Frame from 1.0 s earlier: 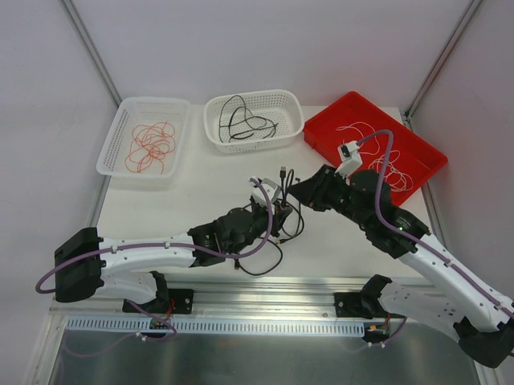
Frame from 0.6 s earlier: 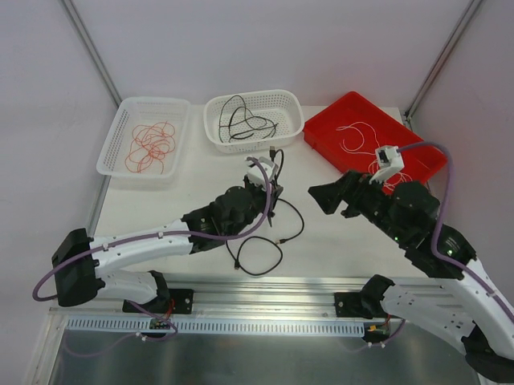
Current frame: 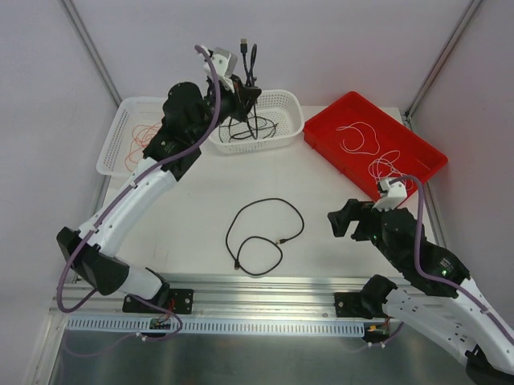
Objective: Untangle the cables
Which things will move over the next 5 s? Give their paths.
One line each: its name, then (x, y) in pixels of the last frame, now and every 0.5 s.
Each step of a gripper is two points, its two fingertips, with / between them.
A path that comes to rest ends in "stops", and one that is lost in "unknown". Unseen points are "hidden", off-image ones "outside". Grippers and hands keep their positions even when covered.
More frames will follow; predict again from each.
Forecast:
black USB cable: (250, 89) (246, 87) (250, 111) (249, 110) (238, 121) (231, 126) (231, 124) (232, 126) stops
robot's left gripper: (259, 88)/(260, 89) (250, 78)/(251, 78) (261, 109)/(262, 109) (258, 106)/(258, 106) (242, 113)/(246, 113) (222, 120)/(233, 118) (233, 116)/(233, 116) (220, 119)/(233, 117) (212, 105)/(237, 105) (218, 167)/(246, 169) (224, 222)/(249, 232)
robot's right gripper: (330, 213)/(358, 212) (325, 222)/(353, 219) (319, 225)/(348, 220) (317, 224)/(345, 220) (317, 224)/(345, 220) (316, 225)/(345, 220) (315, 225)/(344, 221) (316, 226)/(344, 222) (316, 226)/(344, 222) (309, 232)/(336, 227) (297, 241)/(323, 235)

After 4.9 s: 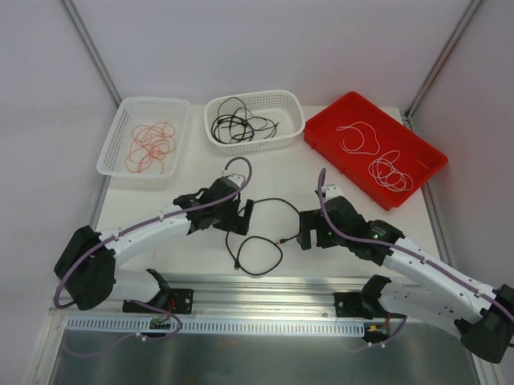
black USB cable: (264, 237) (268, 237) (274, 237) (267, 216) (257, 152) (252, 106) (255, 107) (258, 121) (257, 126) stops
robot's left gripper: (222, 220)/(248, 228) (230, 230)/(252, 247) (247, 237)/(247, 237) (239, 212)/(239, 212) (226, 145)/(227, 145) (224, 88)/(225, 88) (234, 96)/(234, 96) (234, 119)/(241, 122) (214, 118)/(239, 121) (170, 171)/(199, 168) (128, 224)/(156, 215)
robot's right gripper: (299, 238)/(325, 233) (301, 244)/(327, 238) (310, 245)/(337, 240) (317, 242)/(344, 238) (322, 238)/(350, 235) (325, 238)/(353, 235) (327, 238)/(356, 236) (326, 240)/(355, 236) (333, 236)/(363, 234) (356, 228)/(388, 229) (382, 231)/(411, 236)

